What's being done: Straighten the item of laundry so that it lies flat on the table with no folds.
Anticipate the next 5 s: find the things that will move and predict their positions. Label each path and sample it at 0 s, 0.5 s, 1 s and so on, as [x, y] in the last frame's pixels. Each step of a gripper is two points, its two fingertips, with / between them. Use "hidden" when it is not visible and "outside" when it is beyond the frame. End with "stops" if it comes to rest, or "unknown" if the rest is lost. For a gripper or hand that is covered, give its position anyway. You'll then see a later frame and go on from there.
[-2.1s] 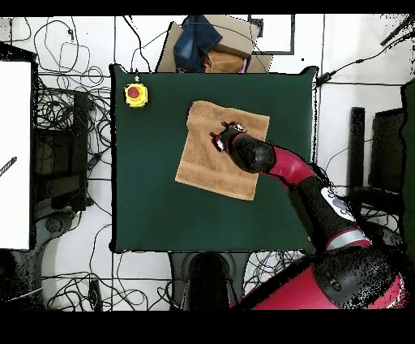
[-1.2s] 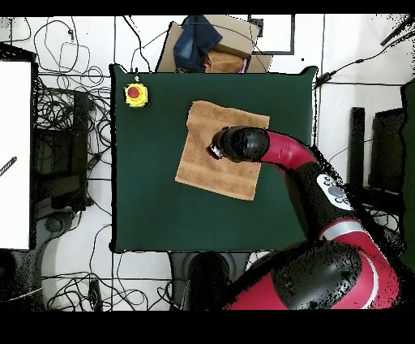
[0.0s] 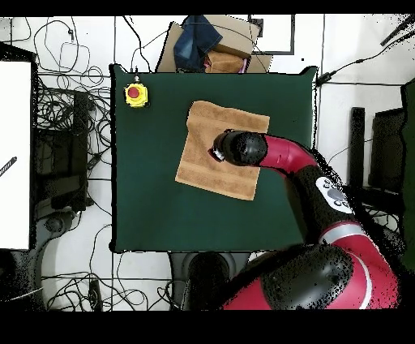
gripper: [213, 148]/[220, 139] [212, 149]/[219, 140] [207, 156]/[213, 147] [199, 164]/[206, 155] [196, 168]/[202, 159] [192, 170]/[198, 161] [188, 175]/[195, 166] [181, 182]/[187, 173] [184, 185]/[190, 176] [186, 188]/[192, 180] [185, 189]/[191, 181]

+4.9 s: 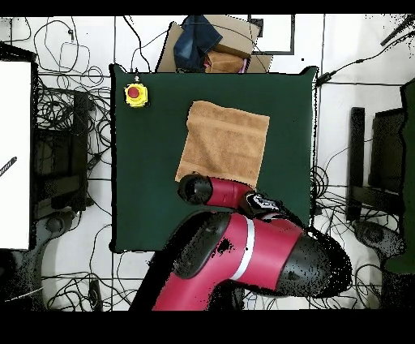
gripper: [185, 189]/[191, 180] [183, 189]/[190, 180] [182, 186]/[189, 178] [182, 183]/[189, 175] [182, 183]/[189, 175] [183, 183]/[189, 175] [183, 183]/[189, 174] [183, 183]/[189, 174] [184, 181]/[188, 175] [188, 176]/[188, 176] [188, 176]/[188, 176]

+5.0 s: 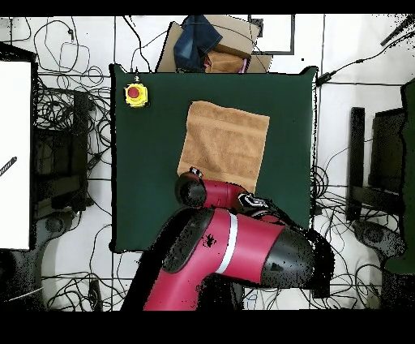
tan towel: [223, 151] [223, 151] [223, 151] [224, 152] [224, 153] [224, 155] [224, 156] [222, 159] [221, 162] stops
gripper: [188, 176]/[188, 176] [188, 176]/[188, 176] [188, 178]/[188, 178] [190, 180]/[190, 180] [193, 182]/[193, 182] [194, 187]/[194, 187] [195, 189]/[195, 189] [193, 193]/[193, 193] [190, 198]/[191, 198] stops

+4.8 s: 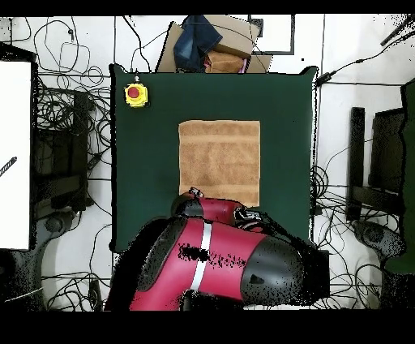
gripper: [190, 198]/[190, 198] [190, 199]/[190, 199] [190, 199]/[190, 199] [187, 204]/[193, 195] [186, 207]/[192, 198] [190, 210]/[196, 201] [203, 206]/[211, 197] [221, 192]/[230, 184] [232, 180]/[242, 173] [231, 178]/[241, 171] [227, 181]/[237, 175]

